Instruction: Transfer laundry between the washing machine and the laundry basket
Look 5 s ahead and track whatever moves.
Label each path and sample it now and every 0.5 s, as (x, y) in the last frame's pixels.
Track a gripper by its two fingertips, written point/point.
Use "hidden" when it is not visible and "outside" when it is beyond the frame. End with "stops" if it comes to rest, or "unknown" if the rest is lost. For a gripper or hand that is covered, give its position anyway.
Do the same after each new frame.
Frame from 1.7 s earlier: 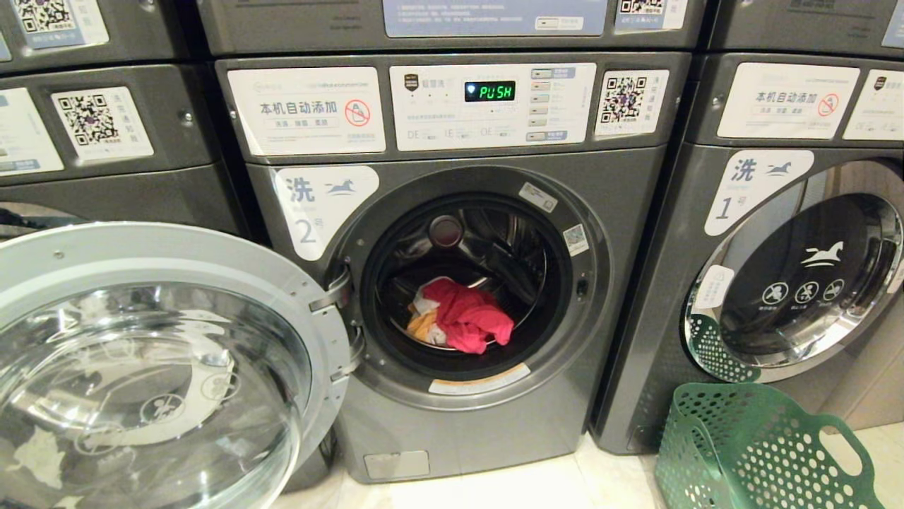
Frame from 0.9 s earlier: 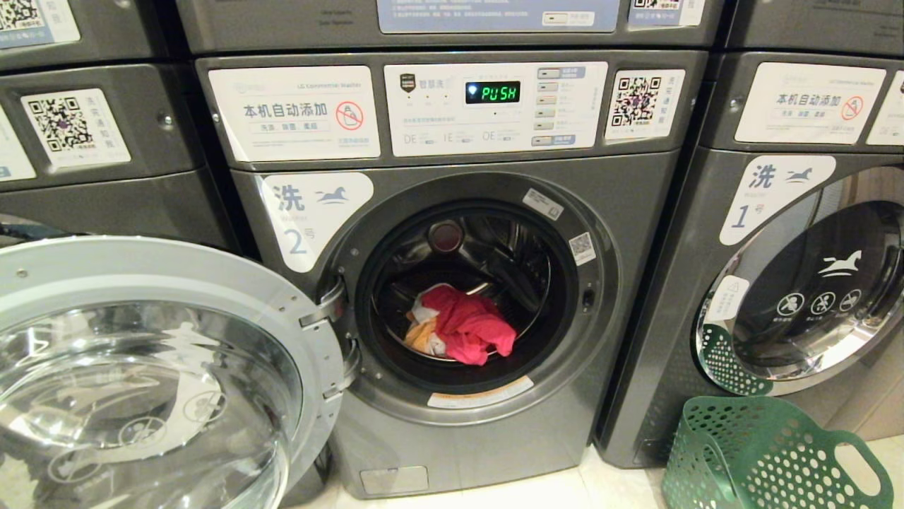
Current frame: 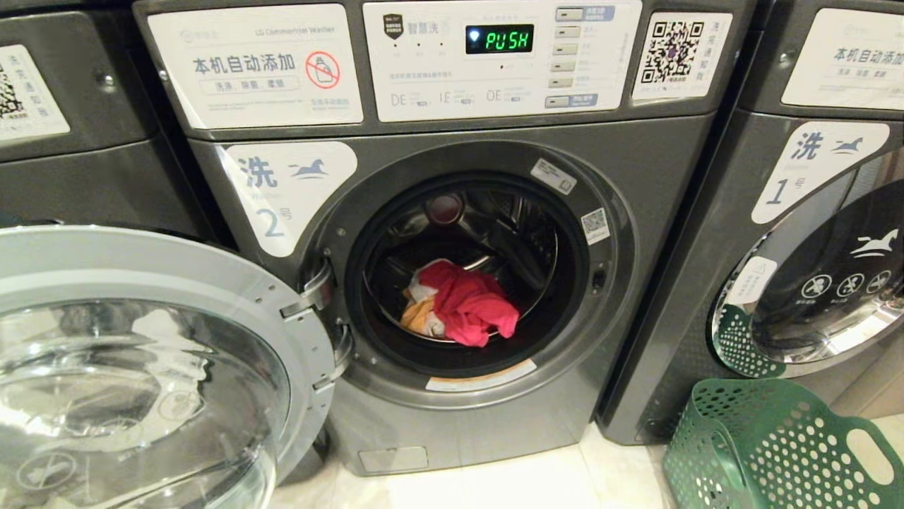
red shirt: (468, 303) (468, 281) (468, 269) stops
white shirt with blue print: (429, 301) (428, 282) (427, 270) stops
orange cloth: (434, 315) (432, 296) (431, 284) stops
robot's right gripper: outside outside outside outside (702, 408)/(703, 406) (595, 458)/(597, 456) (555, 409)/(557, 408) (509, 332)/(511, 332) (501, 278)/(510, 277) (493, 255)/(528, 251) (487, 267)/(527, 258)

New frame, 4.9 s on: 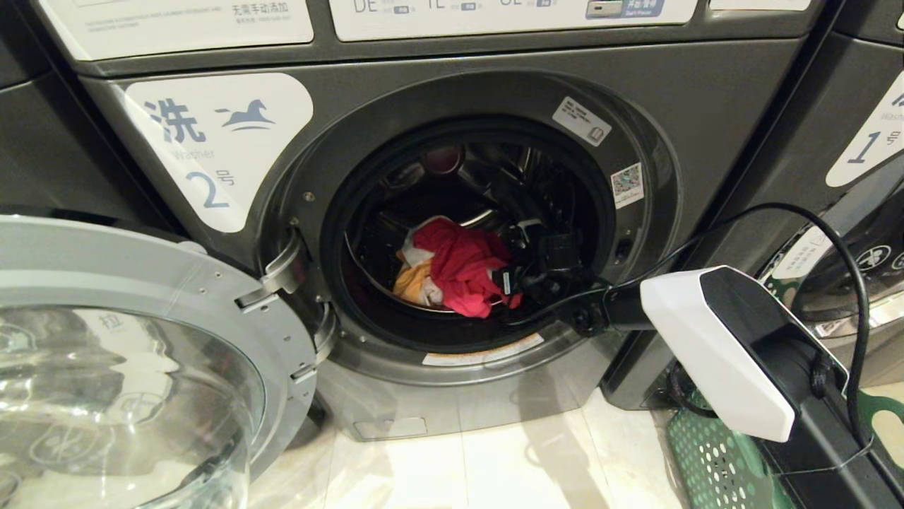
red shirt: (468, 269) (468, 269) (466, 267) (466, 267) (465, 267) (463, 267) (462, 267) (458, 268) (462, 278) (483, 295) (518, 317)
white shirt with blue print: (427, 270) (427, 270) (427, 270) (427, 270) (427, 270) (427, 270) (427, 270) (426, 270) (425, 273) (425, 281) (429, 294)
robot's right gripper: (490, 264)/(529, 256) (481, 286)/(521, 273) (478, 297)/(518, 282) (478, 297)/(518, 283) (483, 296)/(516, 285) (500, 291)/(503, 290) (500, 285)/(503, 284) (481, 268)/(484, 267) (482, 314)/(485, 312) (539, 338)/(543, 336) (609, 363)/(614, 360)

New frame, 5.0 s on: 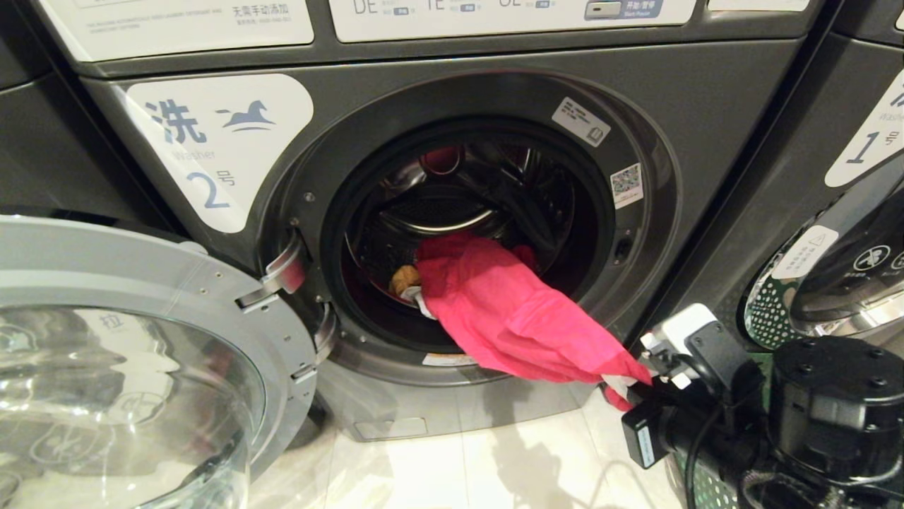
red shirt: (518, 317) (549, 306) (579, 295) (609, 282) (636, 235) (670, 233) (727, 247) (762, 277) (850, 396) (828, 426) (829, 391)
white shirt with blue print: (429, 294) (437, 301) (445, 309) (453, 316) (469, 328) (478, 343) (489, 368) stops
robot's right gripper: (609, 363)/(614, 360) (654, 328)/(660, 325) (677, 264)/(682, 262) (732, 193)/(738, 191) (798, 29)/(804, 30) outside outside outside stops

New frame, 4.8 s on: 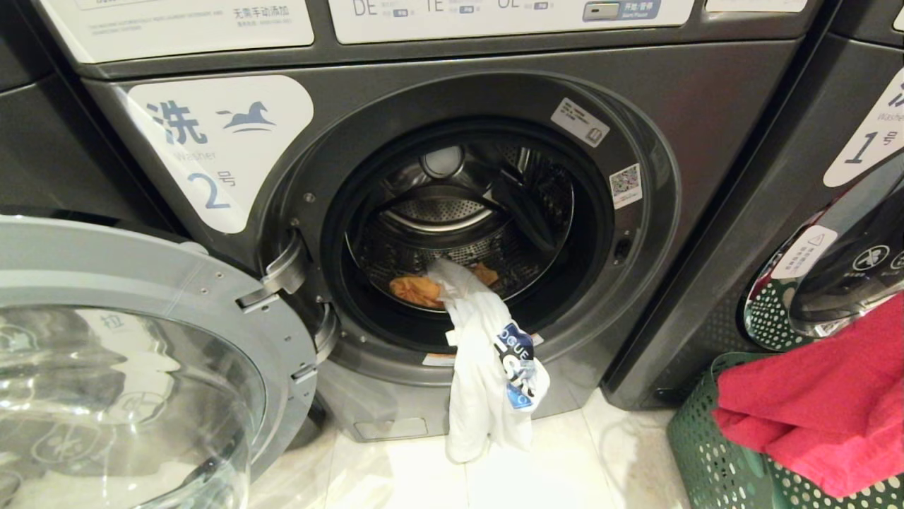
red shirt: (831, 403) (827, 374) (805, 410) (783, 446) (764, 461) stops
robot's right gripper: outside outside outside outside (817, 324)/(874, 315) (665, 423)/(705, 382) (555, 376)/(605, 356) (500, 362)/(549, 342) (481, 363)/(531, 346) (497, 363)/(518, 357) (519, 345)/(522, 345)

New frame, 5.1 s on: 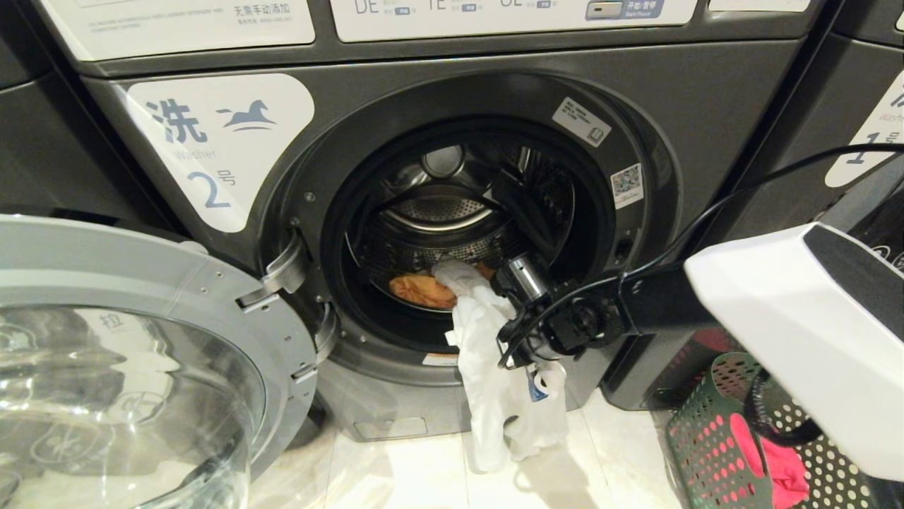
white shirt with blue print: (504, 368) (575, 383) (763, 421) (859, 453) (864, 469) (790, 431) (756, 450) (756, 450) (756, 450) (763, 454) (800, 474)
orange cloth: (442, 287) (442, 287) (442, 287) (442, 287) (442, 287) (442, 287) (442, 287) (442, 287) (442, 287) (450, 287) (488, 288)
robot's right gripper: (523, 341)/(526, 341) (601, 319)/(606, 319) (879, 358)/(885, 357) outside outside outside (858, 339)/outside (821, 466)/(892, 444) outside outside outside

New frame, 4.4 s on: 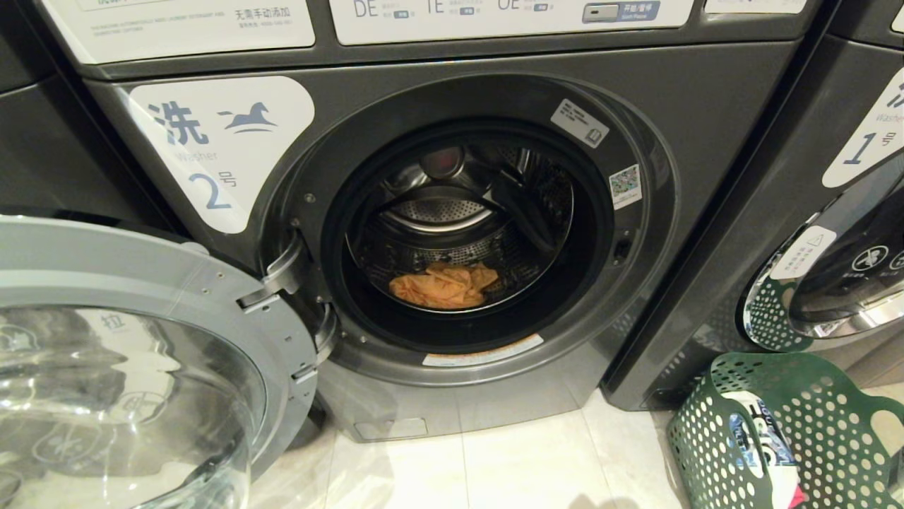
white shirt with blue print: (756, 450) (793, 470) (830, 490) (855, 503) (855, 503) (855, 503) hidden hidden hidden hidden hidden
orange cloth: (442, 287) (480, 288) (518, 289) (544, 290) stops
robot's right gripper: outside outside outside outside/(802, 475) (623, 372)/(680, 355) (573, 315)/(626, 306) (551, 280)/(600, 274) (548, 271)/(594, 270) (548, 285)/(591, 288) (549, 293)/(590, 296) (561, 300)/(581, 301)

